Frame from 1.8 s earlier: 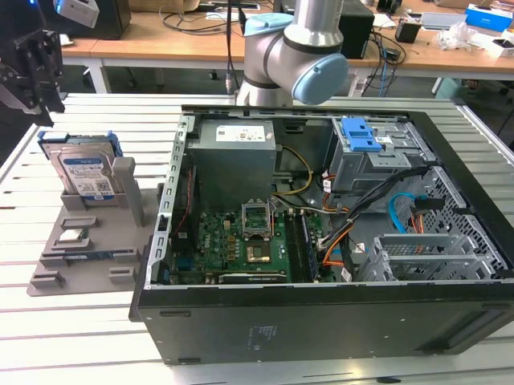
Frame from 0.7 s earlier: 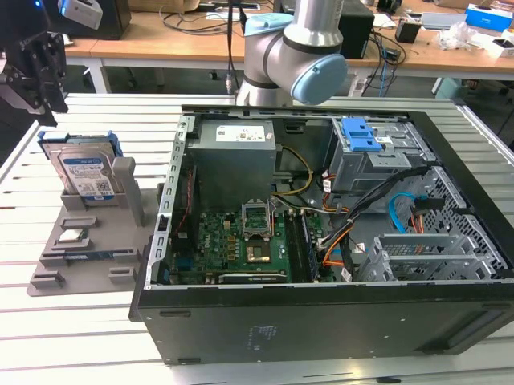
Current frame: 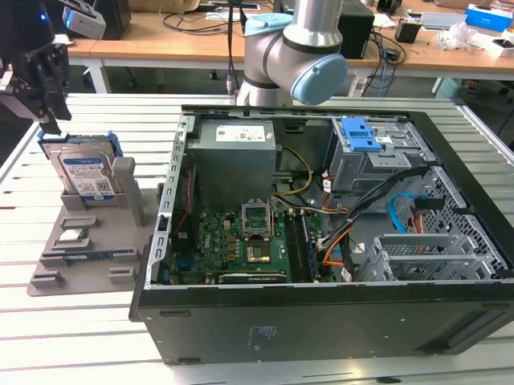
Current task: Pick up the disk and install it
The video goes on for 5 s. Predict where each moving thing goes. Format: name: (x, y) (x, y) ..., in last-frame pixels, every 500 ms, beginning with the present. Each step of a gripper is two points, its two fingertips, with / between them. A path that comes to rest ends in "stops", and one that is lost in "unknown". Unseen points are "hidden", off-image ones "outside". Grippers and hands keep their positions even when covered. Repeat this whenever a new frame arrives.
black two-finger gripper: (52, 133)/(63, 120) (55, 139)/(66, 125) (57, 145)/(68, 131) (60, 149)/(71, 136) (62, 153)/(72, 141) (63, 155)/(73, 142) (63, 156)/(74, 143) (63, 156)/(74, 143) (63, 157)/(74, 143) stops

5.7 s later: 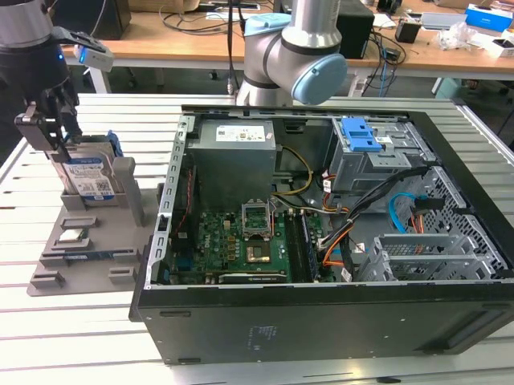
hard disk in blue caddy: (87, 168) (87, 168) (88, 167) (88, 167) (88, 167) (88, 167) (88, 166) (87, 164) (86, 160) (84, 156) (83, 151)
black two-finger gripper: (62, 162)/(76, 143) (64, 163)/(75, 146) (66, 163)/(74, 149) (69, 164)/(74, 153) (69, 164)/(74, 153) (69, 164)/(74, 153) (69, 163)/(74, 153) (68, 160)/(73, 150) (66, 156)/(71, 145) (63, 151)/(68, 141) (61, 146)/(66, 136)

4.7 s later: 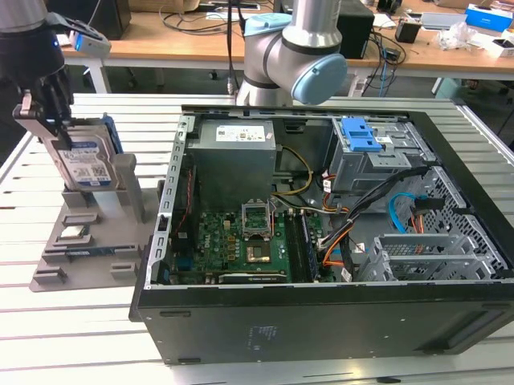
hard disk in blue caddy: (84, 154) (82, 149) (80, 145) (79, 140) (77, 136) (74, 128) (72, 122) (70, 117) (68, 109) (65, 102) (63, 96)
black two-finger gripper: (63, 149)/(67, 139) (60, 144)/(65, 134) (58, 139)/(63, 129) (55, 134)/(60, 123) (53, 129)/(59, 119) (48, 120)/(54, 110) (45, 114)/(51, 103) (43, 107)/(48, 97) (39, 99)/(45, 89) (35, 91)/(41, 81) (31, 84)/(38, 74)

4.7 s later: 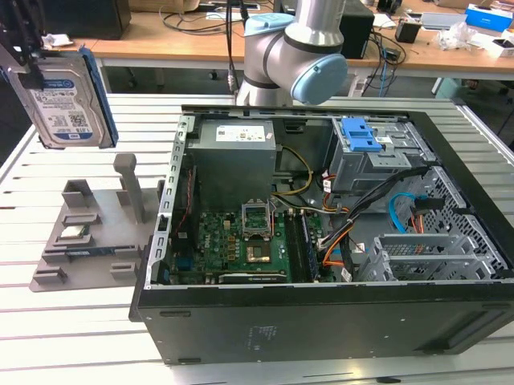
hard disk in blue caddy: (64, 99) (62, 94) (60, 88) (58, 82) (55, 74) (52, 67) (50, 60) (47, 51) (43, 40) (40, 32) (37, 25)
black two-finger gripper: (33, 88)/(39, 78) (30, 82)/(36, 71) (27, 76)/(34, 65) (23, 68)/(30, 58) (19, 60)/(26, 49) (15, 52)/(23, 42) (11, 45)/(19, 34) (7, 34)/(15, 24) (2, 22)/(10, 12) (0, 15)/(6, 6) outside

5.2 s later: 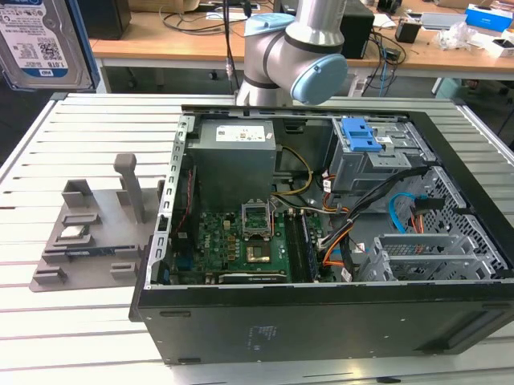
hard disk in blue caddy: (36, 22) (33, 14) (30, 6) (28, 0) hidden hidden hidden hidden hidden hidden hidden

